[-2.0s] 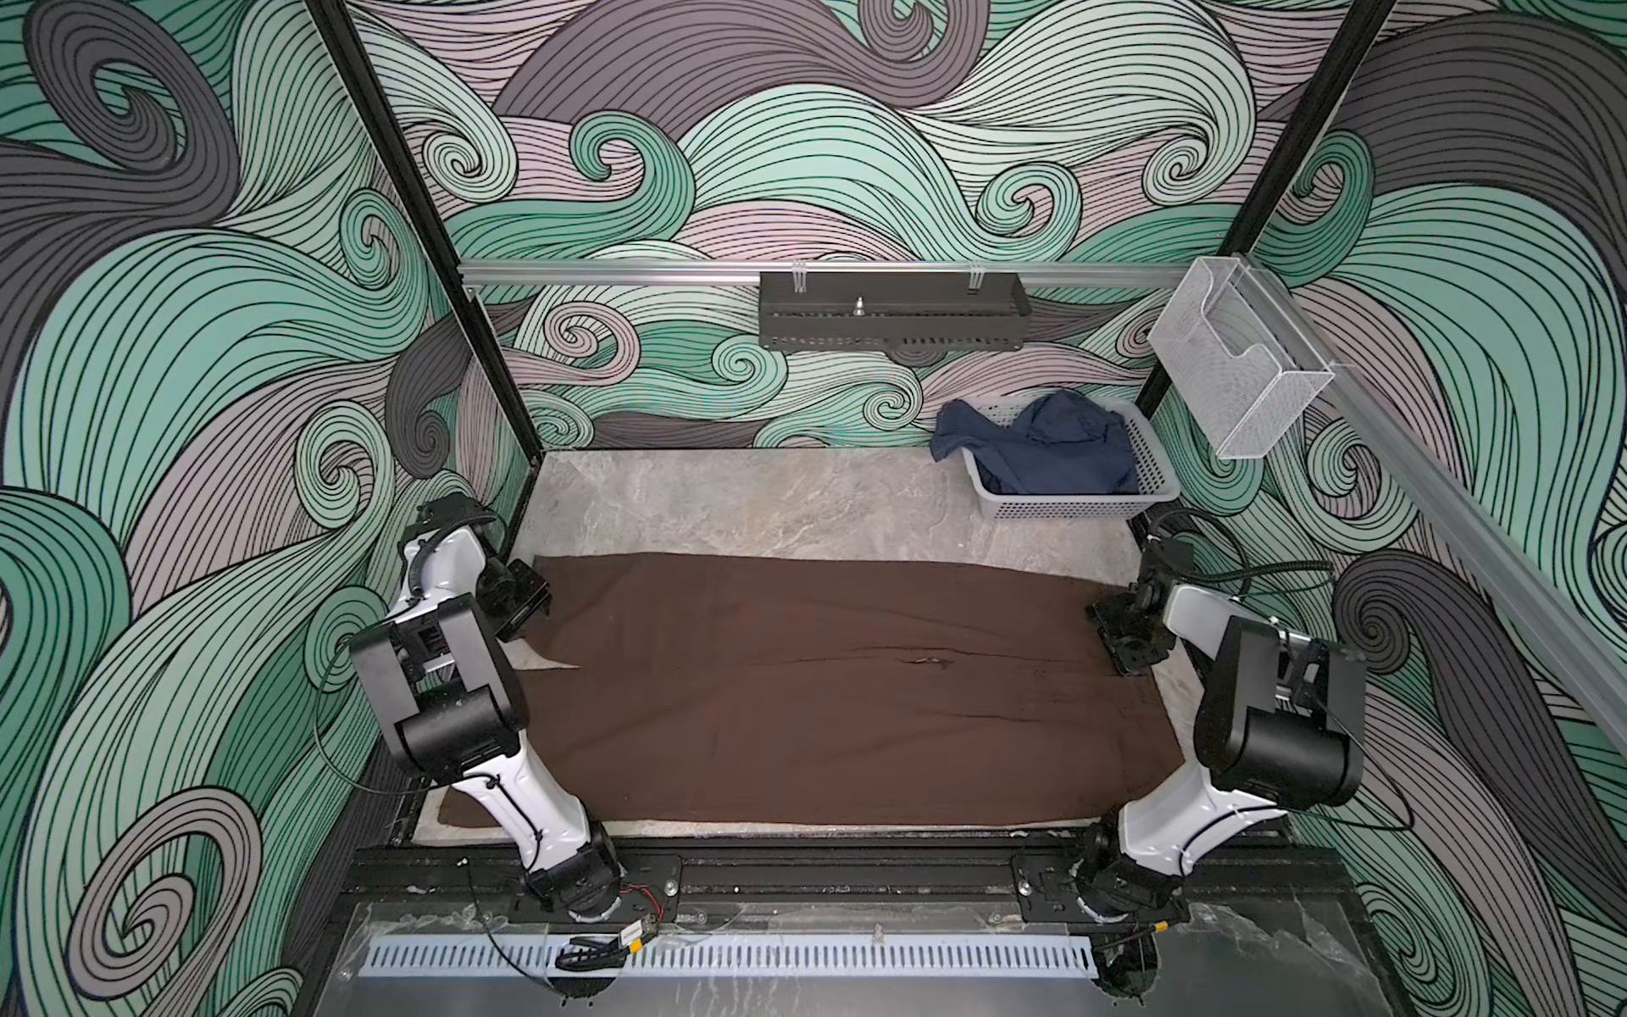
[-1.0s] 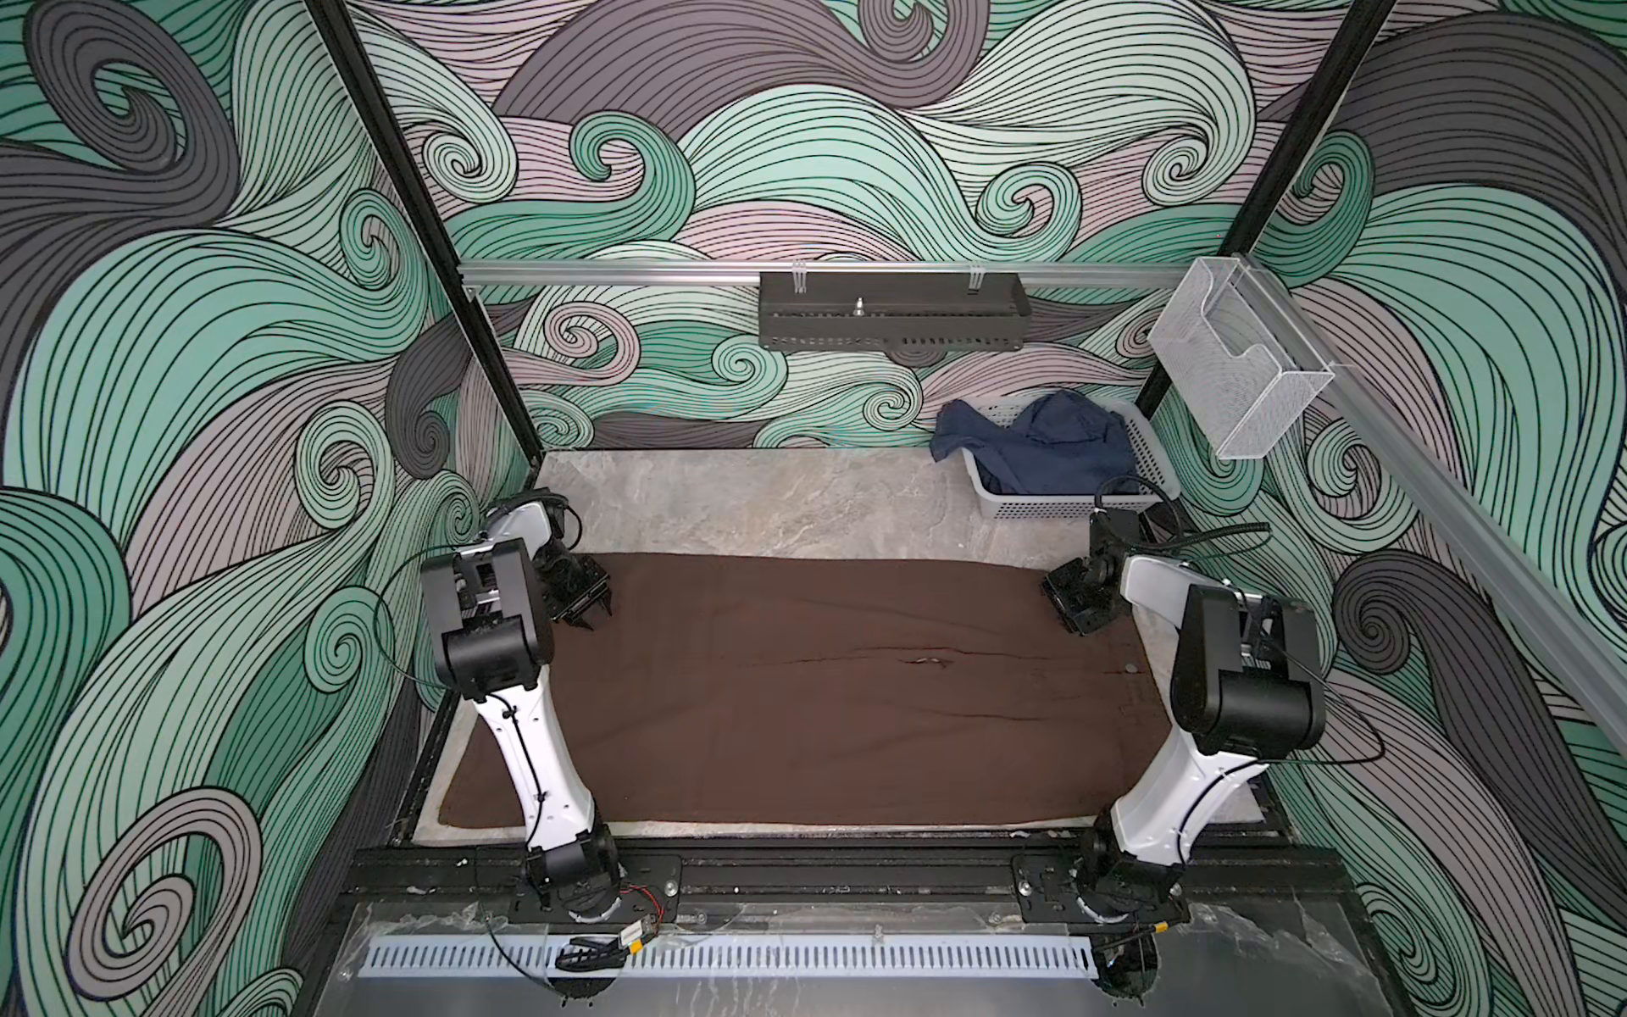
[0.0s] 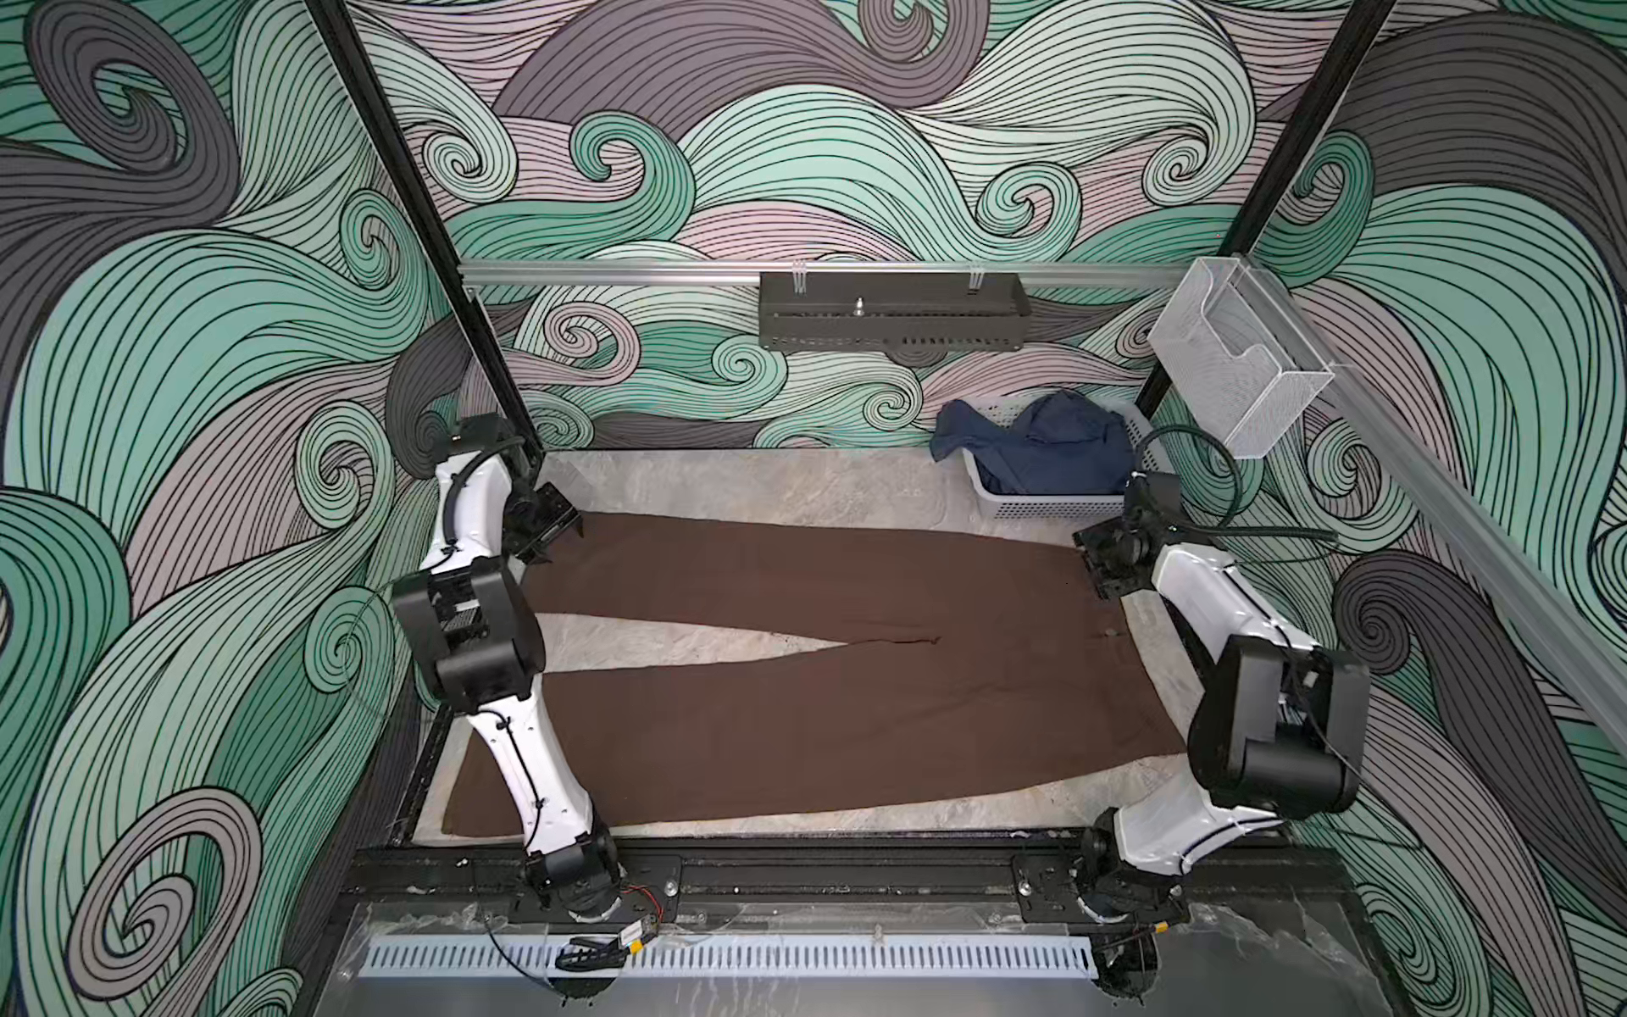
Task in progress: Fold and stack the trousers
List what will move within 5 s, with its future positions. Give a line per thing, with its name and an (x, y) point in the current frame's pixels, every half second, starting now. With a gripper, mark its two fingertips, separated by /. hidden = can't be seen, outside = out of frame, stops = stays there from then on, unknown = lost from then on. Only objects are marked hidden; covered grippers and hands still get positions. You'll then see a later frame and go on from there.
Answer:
left gripper: (585, 526)/(549, 559) (605, 643)/(569, 684) (578, 672)/(547, 714) (568, 676)/(541, 715) (564, 657)/(536, 696) (560, 633)/(528, 673) (576, 565)/(540, 610) (578, 553)/(542, 599) (575, 544)/(539, 590) (588, 538)/(554, 582) (605, 534)/(572, 577)
right gripper: (1075, 539)/(1098, 595) (1088, 631)/(1108, 689) (1097, 651)/(1116, 712) (1104, 668)/(1120, 732) (1113, 664)/(1130, 732) (1124, 649)/(1146, 720) (1108, 607)/(1127, 670) (1085, 581)/(1101, 636) (1095, 559)/(1108, 614) (1094, 629)/(1108, 689) (1094, 707)/(1108, 771)

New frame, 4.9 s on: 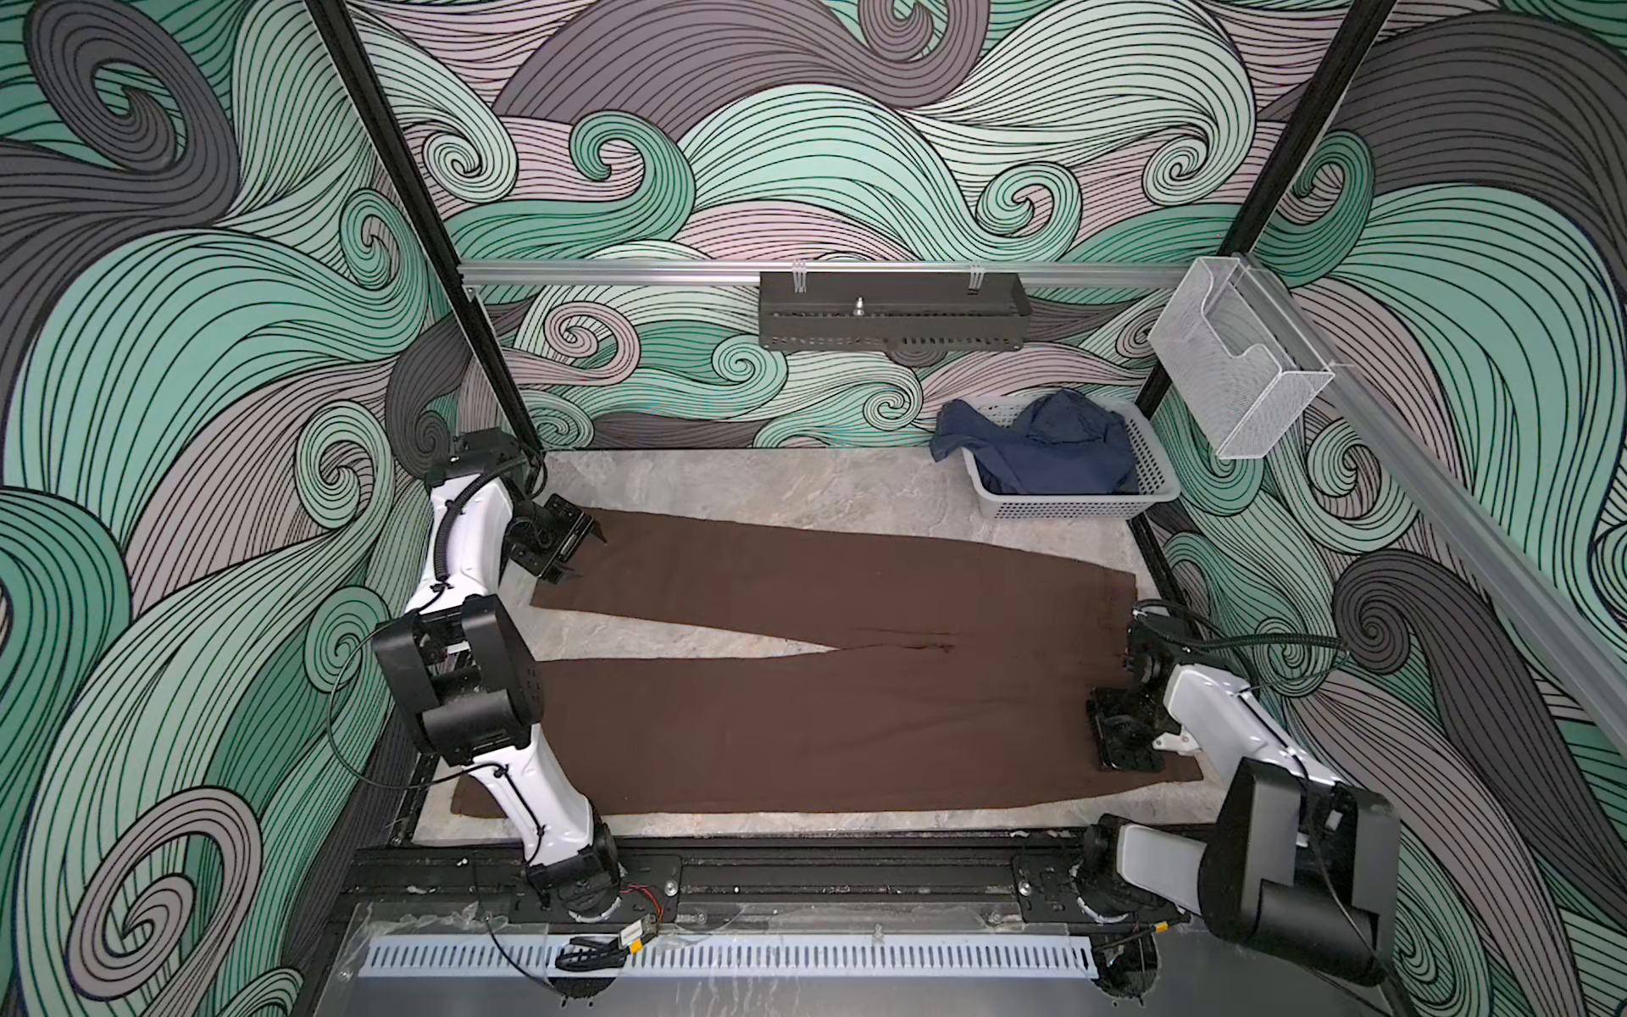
left gripper: (602, 534)/(569, 577) (613, 534)/(580, 575) (605, 526)/(572, 570) (607, 504)/(576, 546) (609, 481)/(580, 523) (610, 467)/(582, 508) (608, 466)/(580, 507) (608, 464)/(581, 505) (611, 464)/(590, 508) (610, 471)/(592, 515) (606, 481)/(588, 522)
right gripper: (1091, 704)/(1106, 768) (1106, 717)/(1119, 786) (1124, 585)/(1129, 651) (1122, 566)/(1124, 625) (1120, 548)/(1119, 600) (1117, 538)/(1115, 586) (1115, 540)/(1112, 589) (1115, 544)/(1111, 590) (1108, 563)/(1106, 599) (1101, 587)/(1103, 612) (1096, 609)/(1103, 623)

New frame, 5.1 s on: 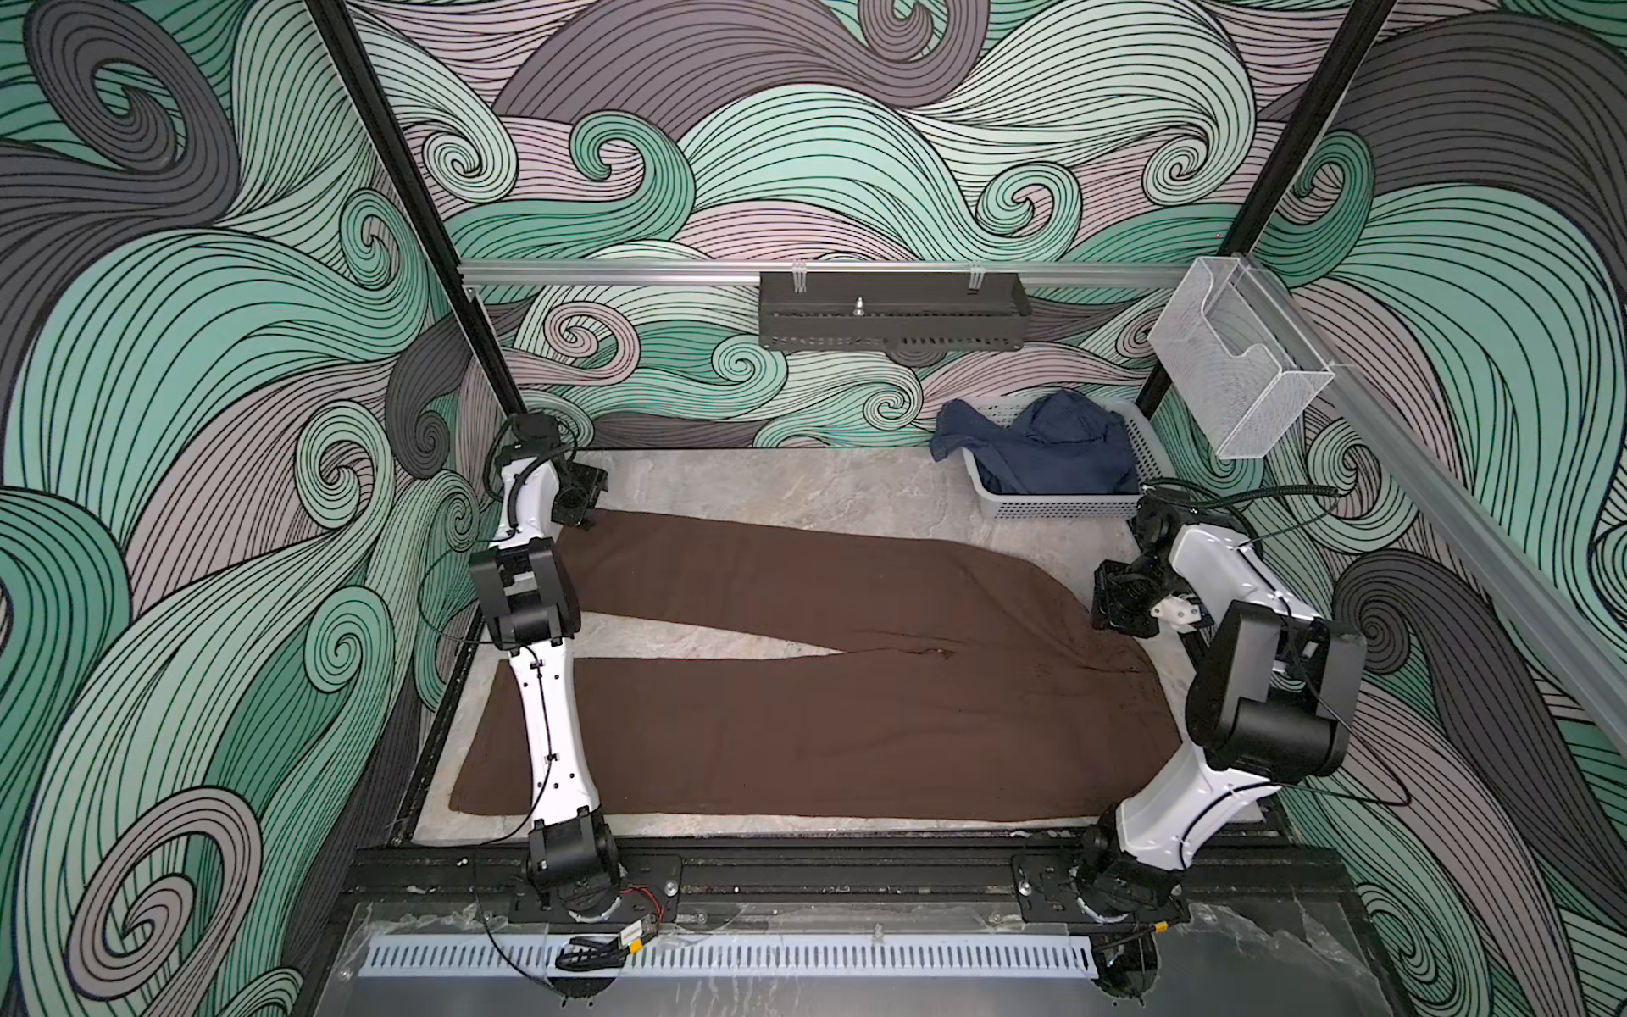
brown trousers: (824, 679) (821, 684) (824, 693) (825, 674) (828, 653) (830, 647) (831, 644) (835, 643) (838, 651) (841, 674) (841, 681)
left gripper: (605, 483)/(587, 524) (602, 486)/(587, 524) (596, 501)/(584, 524) (582, 496)/(573, 510) (565, 471)/(559, 484) (559, 459)/(554, 470) (559, 456)/(554, 466) (557, 461)/(552, 471) (545, 471)/(541, 481) (515, 520)/(511, 530) (488, 546)/(485, 556)
right gripper: (1096, 613)/(1103, 625) (1129, 656)/(1136, 666) (1136, 679)/(1144, 689) (1127, 610)/(1135, 620) (1117, 556)/(1124, 566) (1122, 550)/(1130, 560) (1136, 547)/(1144, 557) (1141, 545)/(1149, 555) (1168, 562)/(1176, 573) (1176, 591)/(1184, 601) (1191, 608)/(1199, 618)

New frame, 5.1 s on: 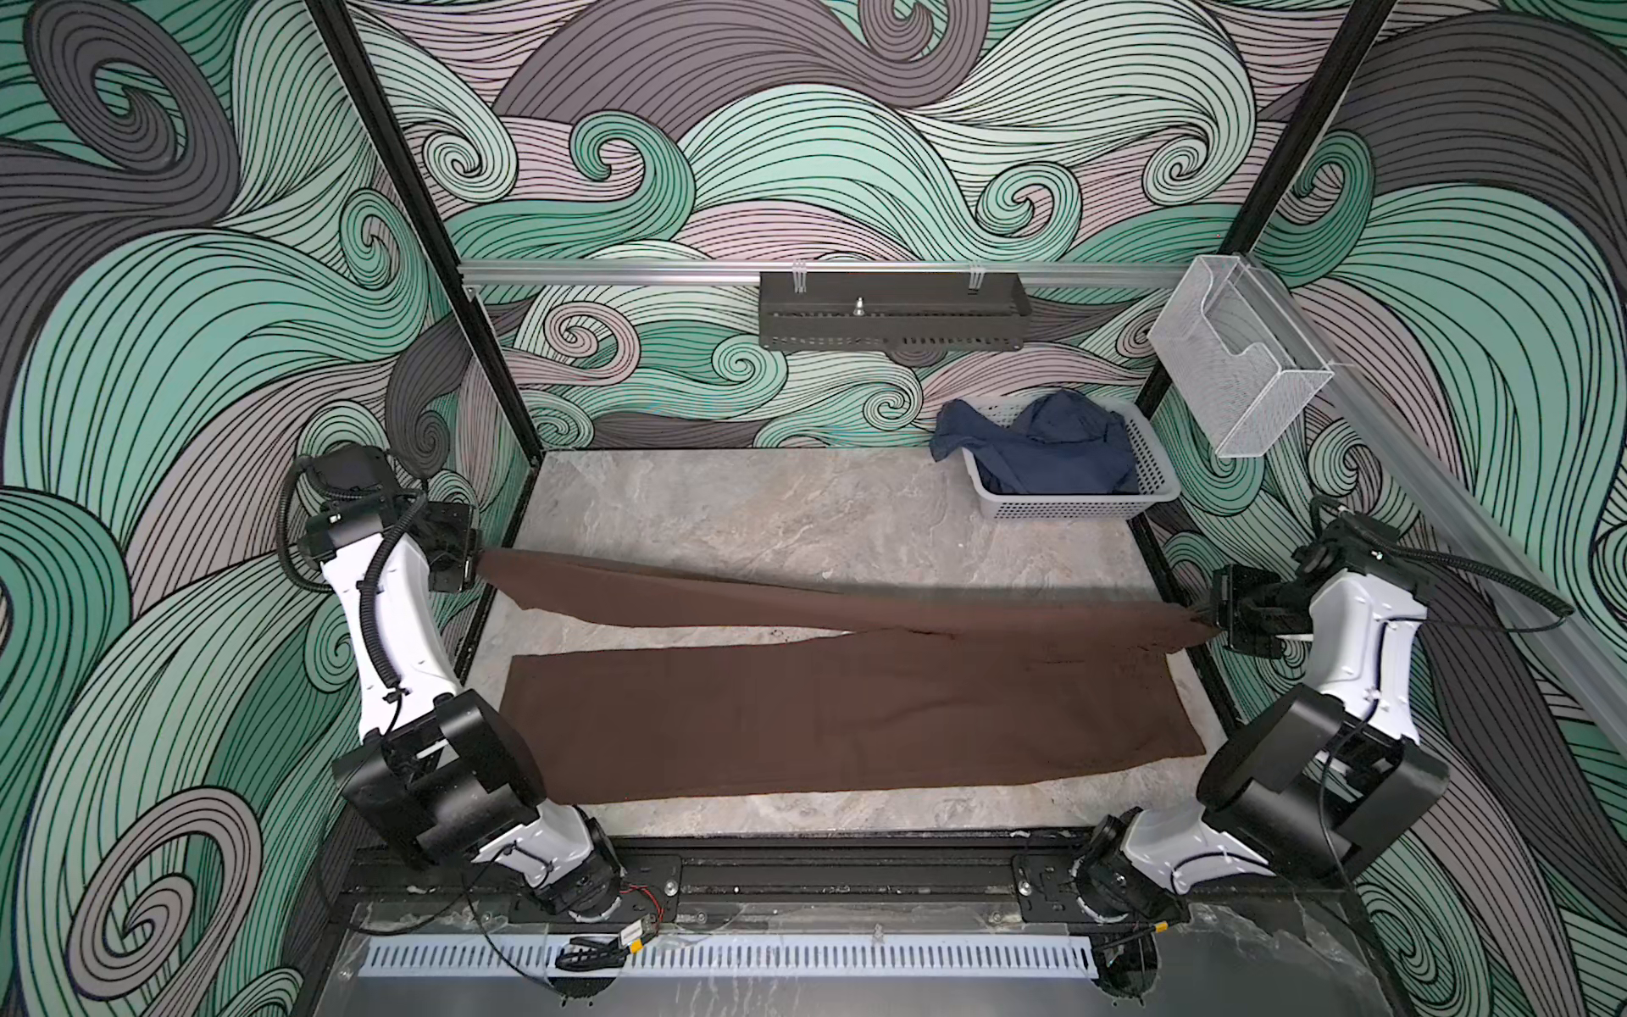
brown trousers: (841, 681) (840, 692) (838, 702) stops
left gripper: (483, 549)/(480, 559) (486, 588)/(484, 598) (490, 627)/(487, 637) (493, 666)/(491, 676) (493, 688)/(490, 699) (493, 711)/(489, 721) (492, 724)/(487, 734) stops
right gripper: (1195, 610)/(1203, 620) (1187, 641)/(1194, 651) (1180, 671)/(1185, 681) (1172, 702)/(1177, 712) (1171, 712)/(1176, 722) (1170, 723)/(1175, 733) (1168, 724)/(1176, 745) (1161, 687)/(1179, 742) (1103, 646)/(1134, 716) (1014, 679)/(1060, 742) (962, 715)/(1002, 768)

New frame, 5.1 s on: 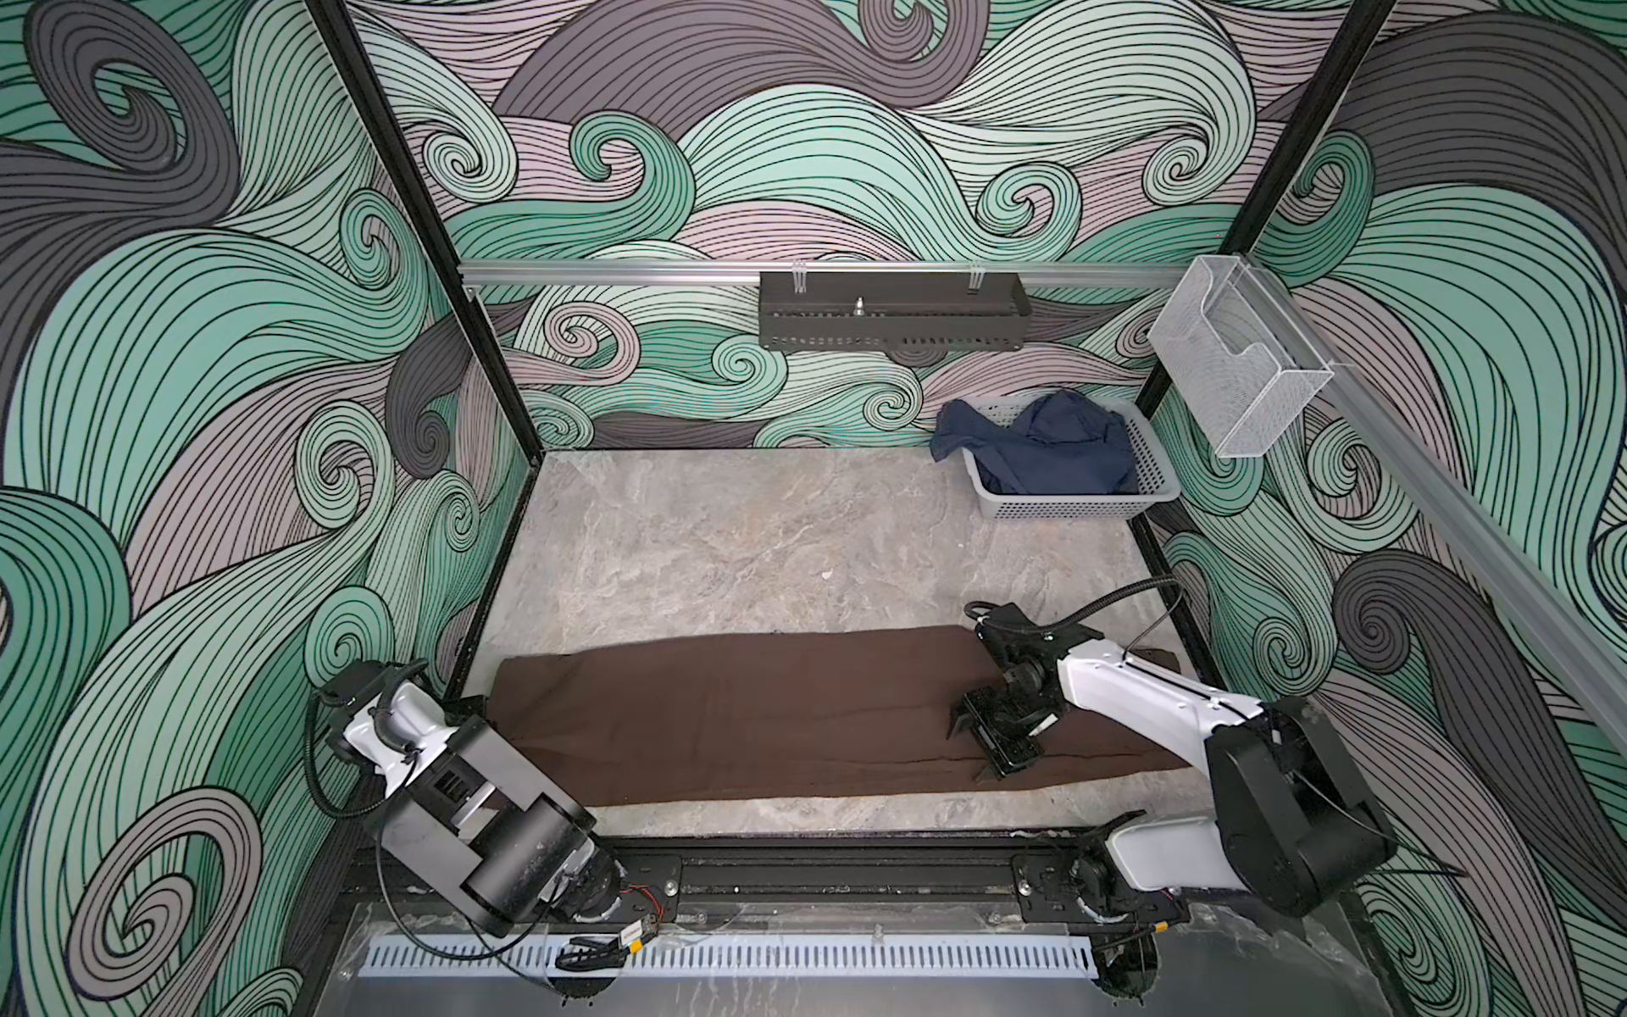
brown trousers: (836, 714) (836, 714) (835, 714) (836, 718) (838, 723) (839, 725) (841, 723) (847, 720) (847, 714) (847, 708) (852, 678)
left gripper: (491, 727)/(485, 737) (488, 720)/(483, 730) (483, 709)/(479, 719) (491, 731)/(487, 741) (499, 747)/(494, 758) (508, 713)/(497, 747) (530, 688)/(520, 734) (541, 686)/(531, 730) (548, 676)/(537, 722) (555, 667)/(540, 715) (560, 636)/(547, 678)
right gripper: (953, 722)/(991, 773) (964, 730)/(984, 758) (984, 739)/(997, 754) (995, 755)/(1005, 765) (993, 752)/(1015, 785) (989, 694)/(1034, 755) (1025, 667)/(1061, 721) (1070, 679)/(1103, 725) (1075, 678)/(1119, 725) (1095, 690)/(1117, 721) (1094, 667)/(1111, 691)

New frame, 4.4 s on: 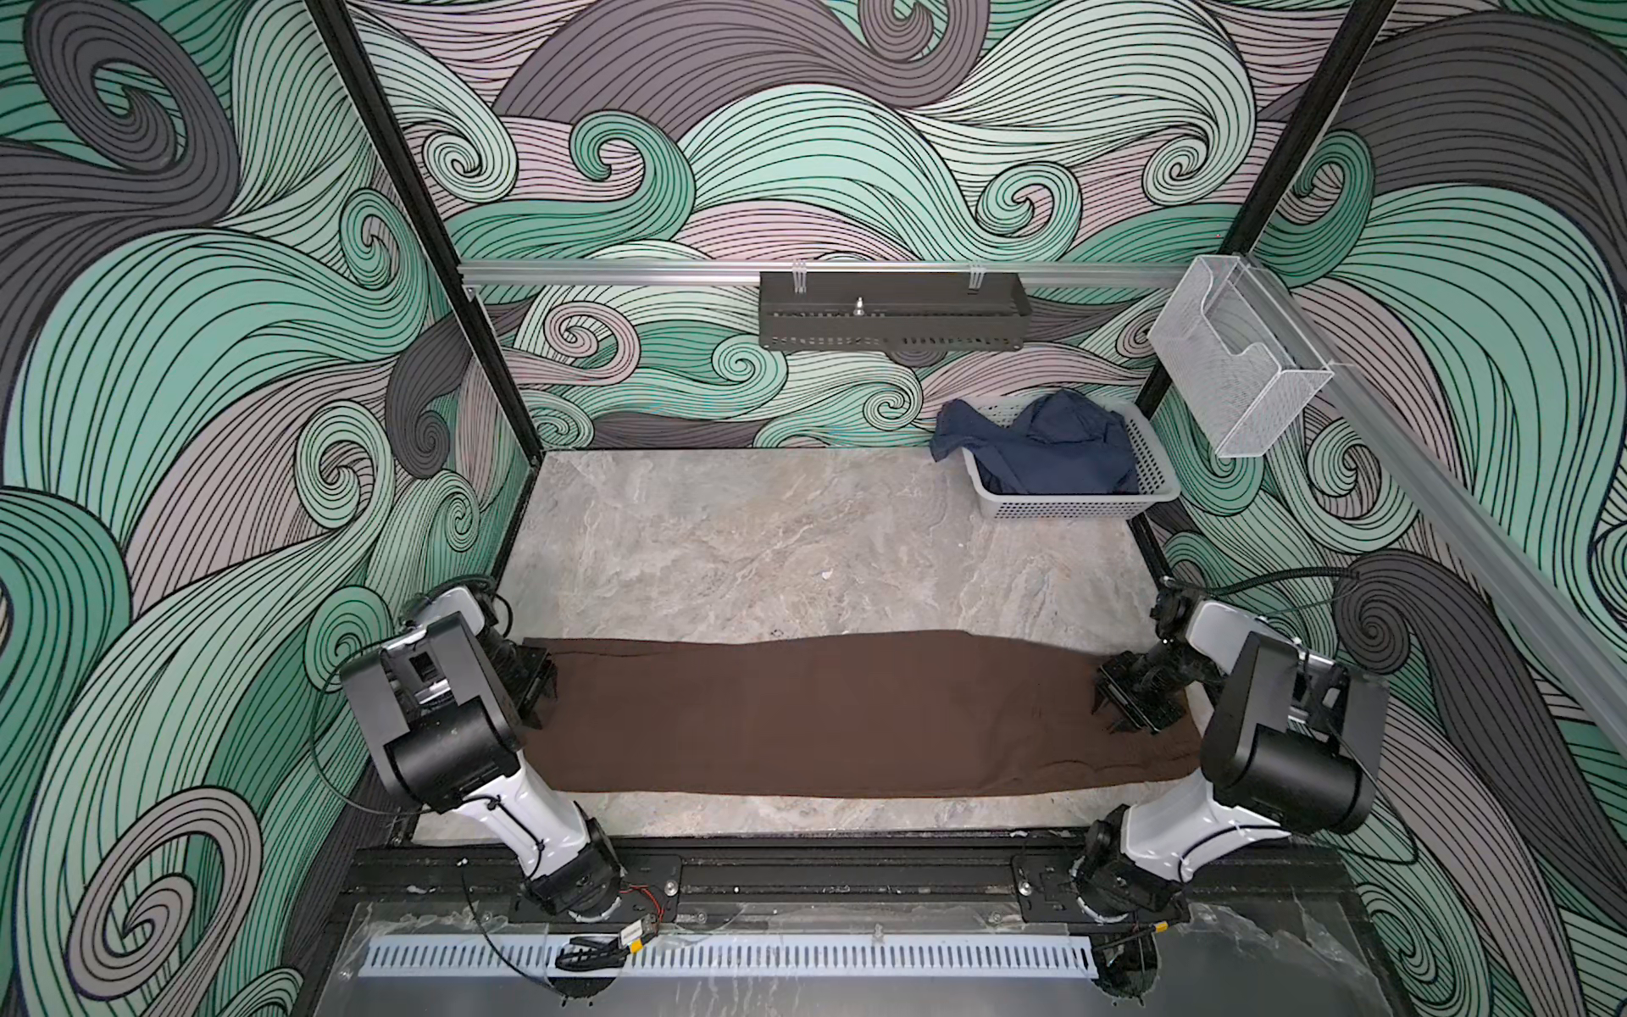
brown trousers: (847, 714) (851, 684) (857, 655) stops
left gripper: (554, 674)/(539, 722) (559, 642)/(545, 686) (566, 612)/(550, 652) (562, 584)/(541, 619) (562, 562)/(536, 592) (572, 582)/(547, 603) (572, 605)/(547, 618) (572, 612)/(549, 625) (581, 618)/(554, 631) (582, 623)/(561, 633) (586, 625)/(570, 633)
right gripper: (1096, 694)/(1119, 727) (1094, 672)/(1112, 697) (1087, 649)/(1104, 670) (1041, 634)/(1073, 661) (994, 628)/(1040, 659) (925, 638)/(974, 664) (913, 648)/(961, 669) stops

